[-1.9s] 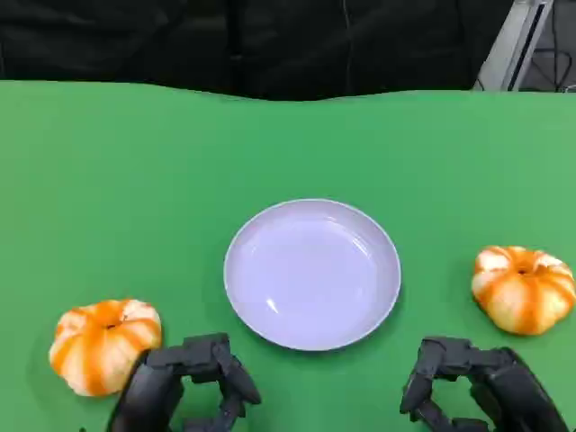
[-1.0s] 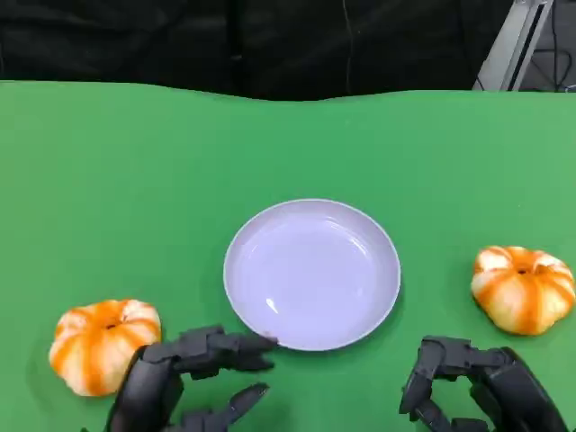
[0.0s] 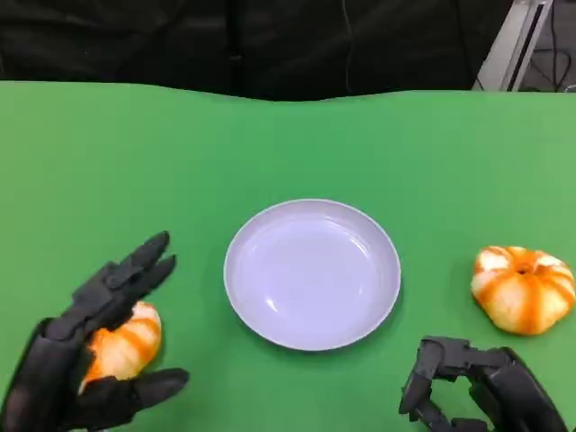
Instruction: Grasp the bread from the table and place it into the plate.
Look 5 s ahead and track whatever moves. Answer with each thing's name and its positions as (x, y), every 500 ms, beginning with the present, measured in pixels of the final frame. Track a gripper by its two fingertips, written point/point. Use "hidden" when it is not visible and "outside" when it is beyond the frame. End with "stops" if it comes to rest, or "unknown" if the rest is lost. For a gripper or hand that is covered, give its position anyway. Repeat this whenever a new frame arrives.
orange-striped bread bun: (105, 347) (105, 347) (105, 347) (105, 346) (105, 342) (103, 340) (101, 338) (118, 319) (148, 289) (196, 265) (249, 243)
left gripper: (188, 375)/(167, 234) (157, 380)/(144, 258) (139, 393)/(130, 284) (129, 405)/(124, 307) (120, 388)/(124, 306) (117, 384)/(119, 308) (115, 380)/(114, 310) (131, 363)/(130, 296) (159, 338)/(159, 270) (205, 317)/(207, 247) (255, 297)/(260, 224)

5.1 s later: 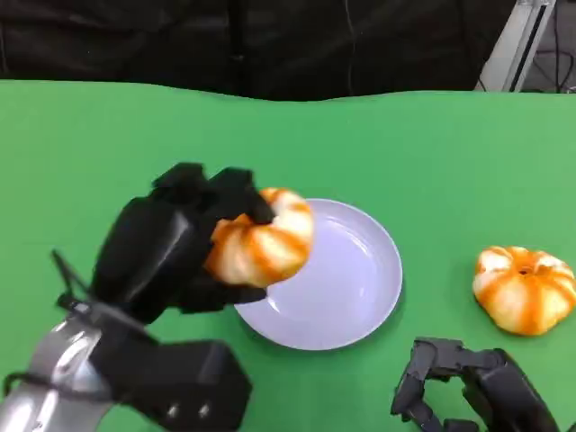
orange-striped bread bun: (259, 239) (298, 239) (305, 249) (308, 261) (324, 271) (327, 293) (326, 303) stops
left gripper: (265, 293)/(271, 220) (303, 291)/(313, 219) (307, 298)/(318, 229) (308, 306)/(323, 241) (319, 308)/(342, 246) (317, 303)/(339, 241) (311, 284)/(327, 221) (299, 243)/(315, 176) (272, 219)/(286, 154) (262, 218)/(260, 162) (252, 216)/(234, 171)
right gripper: (410, 404)/(394, 413) (405, 401)/(389, 409) (399, 403)/(382, 412) (396, 404)/(378, 413) (395, 406)/(377, 415) (395, 405)/(377, 413) (395, 404)/(377, 412) (395, 404)/(376, 412) (395, 404)/(377, 412) stops

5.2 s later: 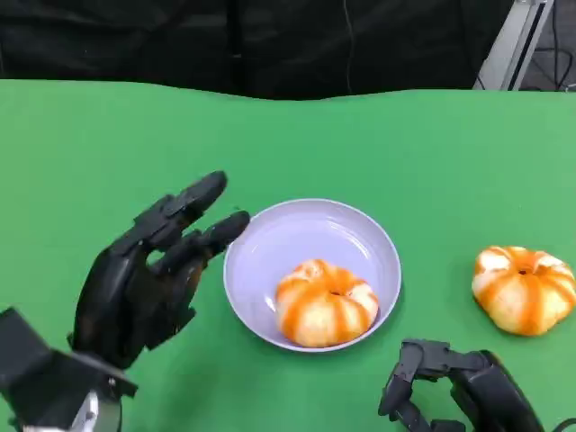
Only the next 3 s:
left gripper: (248, 215)/(223, 175) (253, 261)/(224, 219) (244, 290)/(214, 253) (253, 328)/(226, 293) (244, 372)/(254, 337) (243, 396)/(274, 370) (253, 390)/(283, 387)

